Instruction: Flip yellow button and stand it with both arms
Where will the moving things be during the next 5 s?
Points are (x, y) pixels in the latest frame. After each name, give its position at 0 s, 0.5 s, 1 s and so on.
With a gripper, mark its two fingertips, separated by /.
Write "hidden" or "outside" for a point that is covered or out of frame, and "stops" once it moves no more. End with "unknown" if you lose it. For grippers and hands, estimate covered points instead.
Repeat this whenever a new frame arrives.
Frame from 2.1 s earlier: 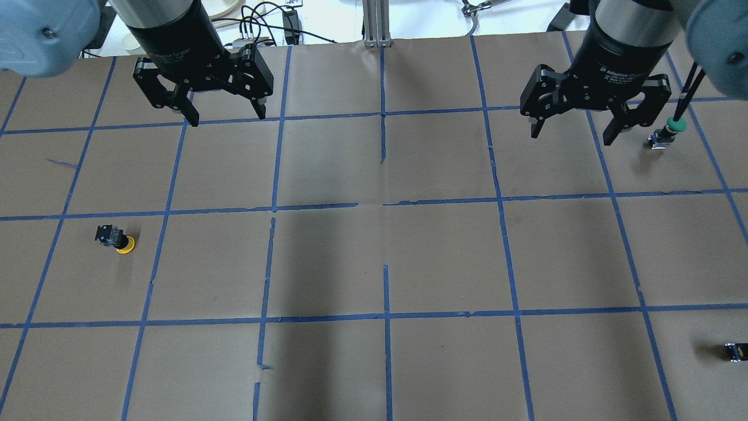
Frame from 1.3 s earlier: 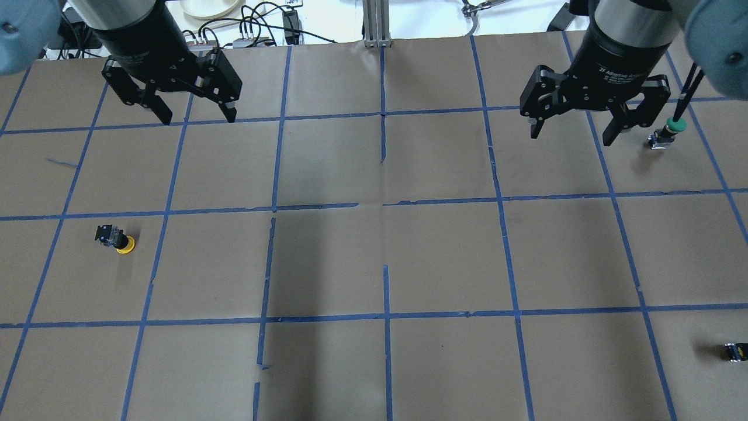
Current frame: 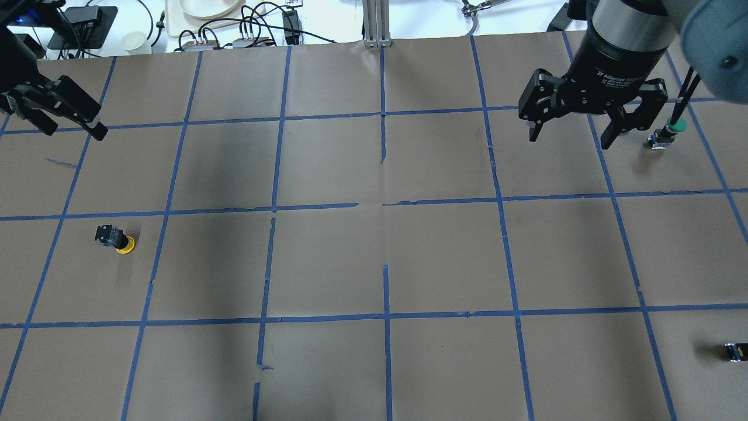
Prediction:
yellow push button: (116, 240) (116, 240) (116, 240) (116, 240) (116, 240) (117, 238) (160, 220) (260, 184) (354, 147) (418, 100) (425, 98)
robot's left gripper: (55, 131)/(102, 135) (65, 170)/(109, 164) (72, 218)/(113, 211) (96, 238)/(135, 231) (96, 239)/(129, 235) (104, 238)/(121, 237) (131, 222)/(145, 221) (229, 192)/(239, 188) (347, 155)/(354, 145) (404, 113)/(410, 97) (413, 111)/(419, 95)
robot's right gripper: (535, 136)/(600, 143) (538, 127)/(604, 134) (541, 157)/(611, 166) (540, 169)/(609, 180) (556, 166)/(623, 181) (559, 176)/(626, 191) (563, 153)/(634, 166) (531, 152)/(600, 160) (502, 139)/(566, 162) (486, 109)/(530, 162) (479, 72)/(506, 139)

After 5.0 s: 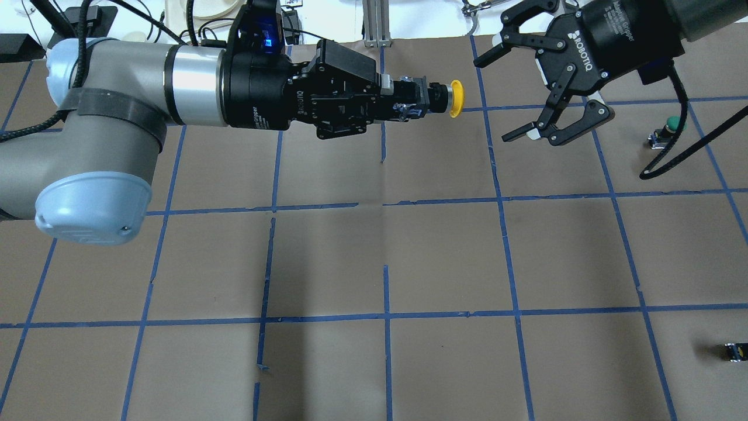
yellow push button: (425, 98) (427, 98) (432, 94) (439, 91) (443, 91) (444, 91) (445, 91) (461, 102) (479, 114) (509, 127) (561, 142)
robot's left gripper: (413, 111)/(419, 95) (413, 110)/(420, 93) (417, 107)/(424, 92) (422, 105)/(430, 90) (428, 109)/(436, 95) (428, 109)/(436, 95) (428, 109)/(436, 94) (421, 115)/(436, 86) (405, 114)/(429, 69) (342, 80)/(387, 41) (232, 96)/(293, 81)
robot's right gripper: (478, 69)/(504, 137) (462, 56)/(482, 128) (450, 44)/(465, 114) (445, 58)/(458, 118) (446, 64)/(458, 119) (446, 67)/(458, 122) (446, 73)/(455, 117) (445, 79)/(452, 111) (456, 80)/(463, 112) (511, 123)/(527, 148) (577, 144)/(601, 156)

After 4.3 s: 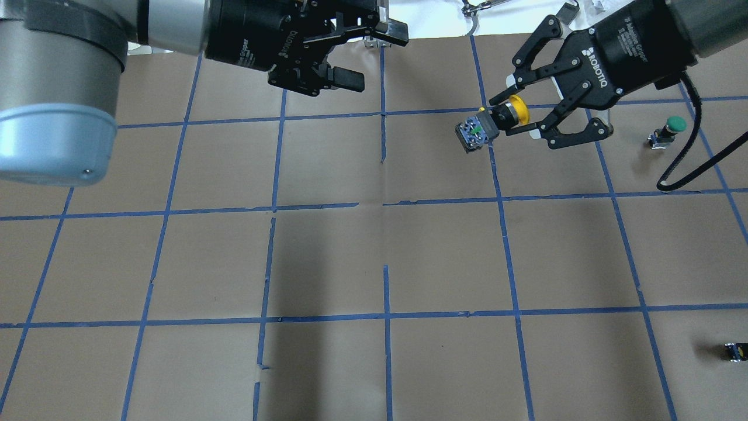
yellow push button: (492, 123) (544, 137) (597, 152) (636, 160) (658, 160) (668, 164) (676, 177) (678, 189) (684, 200) (690, 211) (690, 215)
robot's left gripper: (368, 84)/(408, 40) (265, 93)/(323, 71) (211, 102)/(273, 96) (205, 102)/(267, 100) (206, 99)/(267, 97) (202, 100)/(261, 100) (196, 103)/(255, 102) (197, 105)/(257, 105) (193, 110)/(254, 110) (188, 118)/(250, 118) (188, 119)/(250, 119)
robot's right gripper: (491, 105)/(504, 133) (560, 143)/(583, 159) (597, 139)/(622, 148) (627, 141)/(651, 148) (651, 140)/(675, 147) (660, 146)/(685, 152) (669, 161)/(692, 169) (672, 171)/(694, 180) (685, 188)/(707, 198) (684, 196)/(707, 204) (684, 198)/(707, 205)

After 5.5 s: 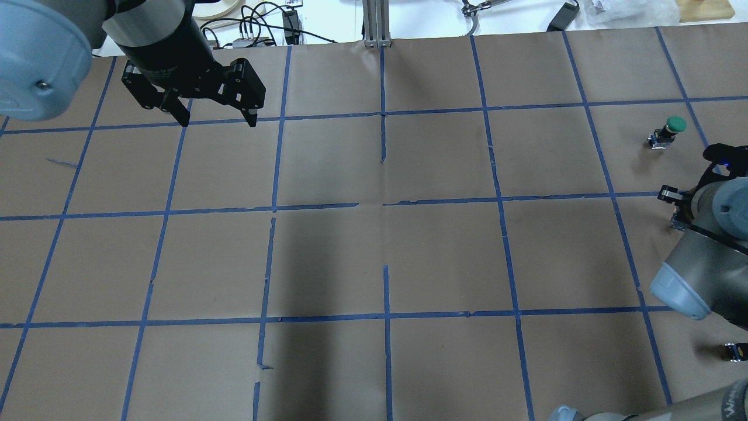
robot's right gripper: (680, 199)/(702, 206) (681, 200)/(704, 207) (674, 199)/(714, 212) (663, 204)/(713, 220) (665, 200)/(716, 215) (675, 196)/(729, 211) (657, 172)/(716, 184) (599, 153)/(662, 160) (524, 159)/(591, 158) (534, 192)/(603, 192) (548, 188)/(618, 193)

